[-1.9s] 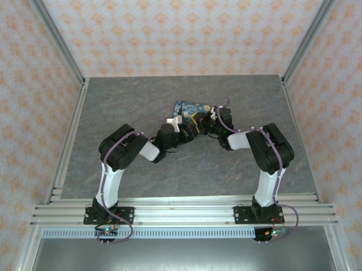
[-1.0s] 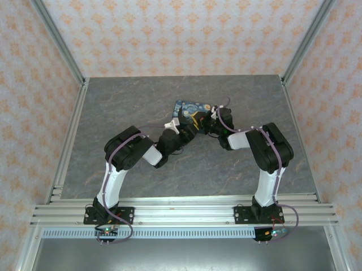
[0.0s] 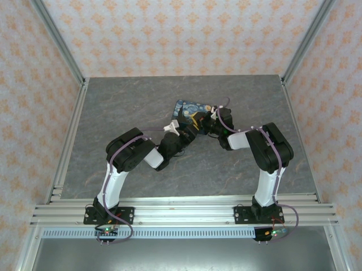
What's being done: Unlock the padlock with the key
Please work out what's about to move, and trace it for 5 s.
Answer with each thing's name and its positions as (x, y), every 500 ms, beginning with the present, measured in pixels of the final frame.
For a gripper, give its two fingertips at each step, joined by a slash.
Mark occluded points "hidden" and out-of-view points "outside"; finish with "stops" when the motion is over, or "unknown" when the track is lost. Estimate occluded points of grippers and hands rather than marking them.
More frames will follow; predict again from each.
blue Starry Night box: (192, 116) (192, 116) (193, 116) (193, 116) (194, 115) (195, 115) (196, 114) (196, 114) (197, 114) (198, 113) (200, 112)
robot's left gripper: (192, 132)/(197, 127) (192, 132)/(196, 127) (190, 130)/(194, 125) (188, 130)/(192, 125) (181, 130)/(187, 125) (180, 124)/(190, 123) (181, 127)/(191, 129) (182, 127)/(191, 129) (183, 125)/(192, 128) (188, 124)/(197, 128) (190, 124)/(199, 127)
robot's right gripper: (192, 116)/(192, 116) (192, 116)/(192, 116) (192, 116)/(192, 116) (192, 116)/(192, 116) (192, 116)/(192, 116) (192, 116)/(192, 116) (192, 116)/(192, 116) (196, 108)/(196, 108) (199, 103)/(199, 103) stops

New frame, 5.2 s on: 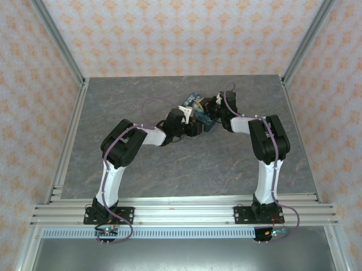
blue Starry Night box: (200, 112) (201, 111) (201, 110) (201, 110) (201, 110) (201, 110) (201, 110) (201, 110) (197, 113) (194, 120) (190, 126)
robot's left gripper: (194, 124)/(202, 126) (196, 125)/(204, 125) (196, 124)/(203, 122) (196, 122)/(201, 119) (197, 122)/(200, 119) (196, 124)/(199, 121) (196, 124)/(198, 122) (197, 123)/(197, 122) (191, 127)/(191, 126) (183, 136)/(183, 135) (186, 139)/(186, 139)
robot's right gripper: (199, 103)/(199, 103) (199, 102)/(199, 102) (199, 102)/(199, 102) (199, 102)/(199, 102) (199, 102)/(199, 102) (199, 102)/(199, 102) (199, 102)/(199, 102) (199, 102)/(199, 102) (200, 104)/(200, 104) (200, 134)/(200, 134) (202, 152)/(202, 152)

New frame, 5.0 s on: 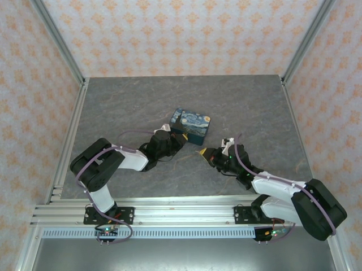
robot's right gripper: (202, 152)/(202, 152) (203, 150)/(203, 150) (200, 146)/(200, 146) (198, 144)/(198, 144) stops

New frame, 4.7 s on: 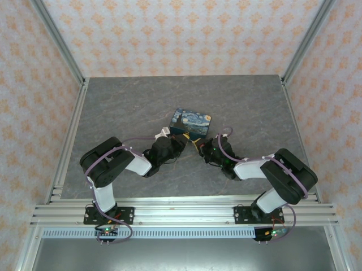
robot's left gripper: (188, 138)/(188, 137) (188, 138)/(188, 137) (188, 138)/(188, 138) (188, 138)/(188, 137) (189, 137)/(189, 136) (188, 137)/(189, 136) (187, 136)/(187, 136) (190, 140)/(190, 140) (189, 144)/(190, 143) stops
robot's right gripper: (195, 142)/(195, 142) (195, 142)/(195, 142) (195, 142)/(195, 142) (194, 141)/(194, 141) (195, 139)/(195, 139) (194, 139)/(194, 139) (191, 137)/(191, 137) (196, 131)/(199, 140) (199, 141)/(205, 143) (196, 151)/(204, 149) (194, 151)/(202, 149)

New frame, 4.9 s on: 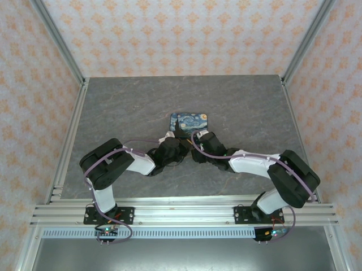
blue Starry Night box: (188, 129) (188, 128) (188, 128) (189, 129) (189, 129) (188, 128) (188, 127) (187, 128) (187, 129) (184, 128) (182, 123)
robot's left gripper: (191, 145)/(191, 144) (191, 144)/(191, 143) (191, 142)/(191, 142) (191, 145)/(191, 144) (191, 145)/(191, 145) (191, 145)/(191, 145) (190, 145)/(191, 144) (190, 145)/(190, 145) (190, 148)/(190, 147) (180, 156)/(186, 150) (161, 139)/(172, 128)
robot's right gripper: (194, 152)/(202, 149) (194, 148)/(198, 147) (194, 148)/(194, 148) (196, 143)/(201, 143) (193, 150)/(200, 147) (193, 150)/(199, 147) (194, 148)/(195, 148) (193, 147)/(198, 146) (191, 143)/(197, 144) (189, 140)/(196, 142) (190, 129)/(197, 132)

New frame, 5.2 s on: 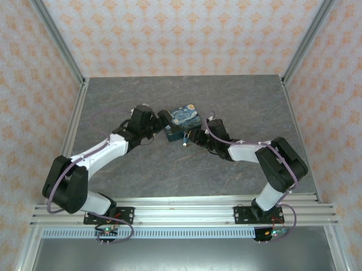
small blue padlock: (186, 139) (186, 139) (185, 139) (186, 139) (188, 139) (188, 138) (189, 135) (192, 131) (198, 129) (210, 138) (218, 146)
small silver key: (185, 145) (184, 145) (184, 144) (185, 144) (186, 144) (186, 144) (186, 142) (188, 138) (194, 135) (204, 141) (210, 148)
robot's left gripper: (157, 128)/(169, 117) (154, 127)/(169, 119) (155, 127)/(170, 120) (155, 128)/(170, 120) (152, 131)/(169, 126) (153, 132)/(170, 128) (155, 131)/(171, 128) (157, 131)/(173, 127) (158, 131)/(173, 127) (156, 133)/(174, 129) (138, 122)/(158, 116)
robot's right gripper: (190, 135)/(196, 137) (185, 139)/(191, 141) (183, 139)/(188, 140) (187, 140)/(187, 140) (189, 140)/(189, 140) (189, 139)/(189, 139) (189, 137)/(189, 137) (193, 133)/(193, 133) (196, 130)/(196, 130) (212, 140)/(213, 141) (226, 132)/(239, 144)

